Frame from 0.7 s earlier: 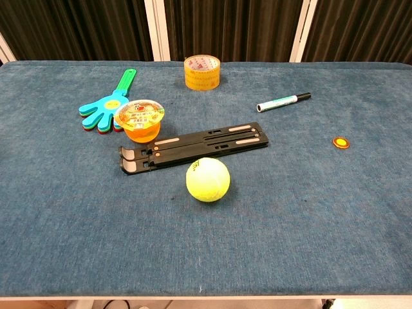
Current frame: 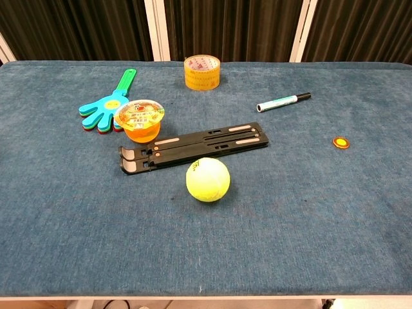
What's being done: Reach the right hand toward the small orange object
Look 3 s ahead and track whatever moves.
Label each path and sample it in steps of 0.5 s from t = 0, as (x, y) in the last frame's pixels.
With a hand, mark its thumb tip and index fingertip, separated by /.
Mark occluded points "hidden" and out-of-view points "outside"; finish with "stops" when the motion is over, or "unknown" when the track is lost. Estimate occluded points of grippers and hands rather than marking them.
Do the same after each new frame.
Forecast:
right robot hand: outside (411, 124)/(398, 77) (364, 139)/(349, 100) (347, 147)/(335, 121) (345, 150)/(337, 131) (342, 150)/(338, 138) (342, 146)/(339, 135)

